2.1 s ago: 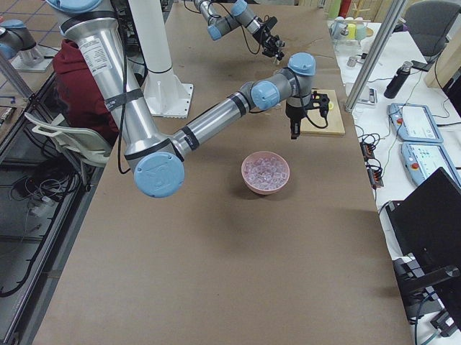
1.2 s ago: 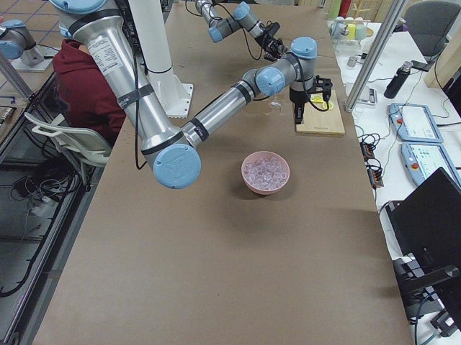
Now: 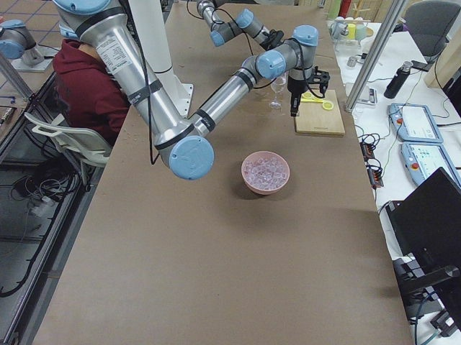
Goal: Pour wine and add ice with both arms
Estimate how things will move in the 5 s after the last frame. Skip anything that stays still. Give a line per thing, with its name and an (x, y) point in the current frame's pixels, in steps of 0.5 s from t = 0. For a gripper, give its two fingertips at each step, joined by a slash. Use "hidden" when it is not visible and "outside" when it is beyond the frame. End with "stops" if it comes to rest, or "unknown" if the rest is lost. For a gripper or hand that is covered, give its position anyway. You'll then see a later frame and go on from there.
robot's right gripper: (294, 113)/(293, 116) (295, 114)/(294, 118) (297, 111)/(296, 115) (295, 108)/(295, 111) (294, 107)/(293, 110) (294, 107)/(293, 111) (294, 108)/(294, 111) (295, 107)/(294, 110) (294, 102)/(294, 105) (291, 106)/(291, 110) (287, 112)/(287, 115)

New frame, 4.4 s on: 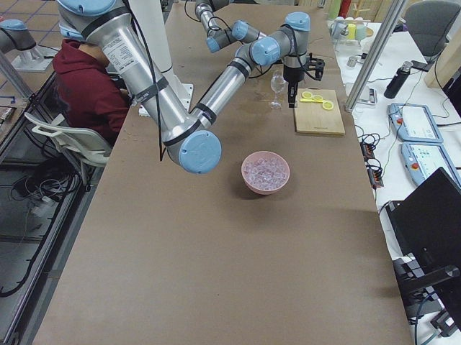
clear ice cube: (292, 106) (290, 108) (288, 111) (286, 110) (285, 102) (283, 94) (281, 89) (279, 84) (277, 79) (281, 72) (284, 67)
robot's left gripper: (297, 56)/(294, 60) (298, 55)/(295, 58) (297, 55)/(294, 58) (297, 55)/(295, 58) (298, 54)/(295, 57) (298, 53)/(296, 56) (298, 52)/(296, 55) (302, 53)/(299, 57) (308, 47)/(305, 51) (306, 38)/(304, 42) (298, 34)/(296, 36)
robot's right gripper: (292, 104)/(292, 107) (288, 112)/(288, 115) (287, 112)/(287, 115) (286, 109)/(286, 113) (285, 100)/(285, 103) (284, 93)/(283, 96) (281, 87)/(281, 90) (279, 80)/(278, 83) (277, 77)/(277, 80) (279, 75)/(279, 78) (283, 63)/(284, 65)

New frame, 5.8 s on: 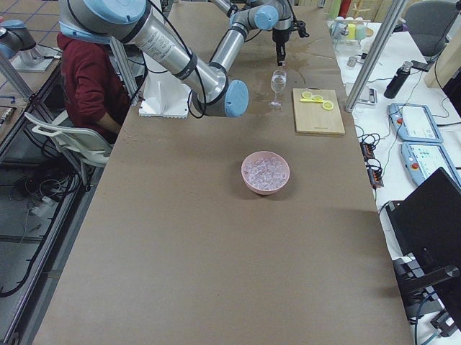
clear ice cube: (280, 65) (282, 68) (283, 70) (283, 71) (282, 72) (282, 72) hidden hidden hidden hidden (278, 87)
robot's left gripper: (292, 33)/(291, 35) (293, 31)/(292, 33) (292, 34)/(291, 36) (291, 39)/(290, 41) (292, 41)/(291, 43) (293, 41)/(292, 43) (294, 40)/(292, 44) (294, 41)/(293, 45) (295, 38)/(291, 46) (293, 37)/(290, 45) (289, 31)/(285, 38)
robot's right gripper: (279, 64)/(280, 67) (281, 67)/(281, 70) (282, 70)/(283, 73) (281, 70)/(282, 73) (281, 69)/(282, 73) (283, 64)/(285, 73) (293, 76)/(295, 89) (304, 116)/(308, 133) (303, 146)/(306, 164) (300, 152)/(303, 171) (294, 154)/(297, 173)

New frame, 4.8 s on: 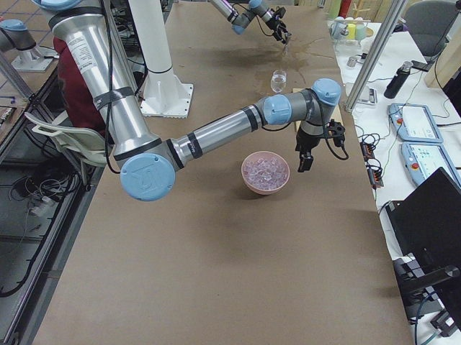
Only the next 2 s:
robot's left gripper: (290, 34)/(287, 42) (286, 23)/(283, 30) (284, 6)/(282, 10) outside outside
robot's right gripper: (297, 152)/(300, 171) (289, 158)/(291, 178) (279, 175)/(283, 195) (279, 186)/(283, 207) (281, 193)/(282, 216)

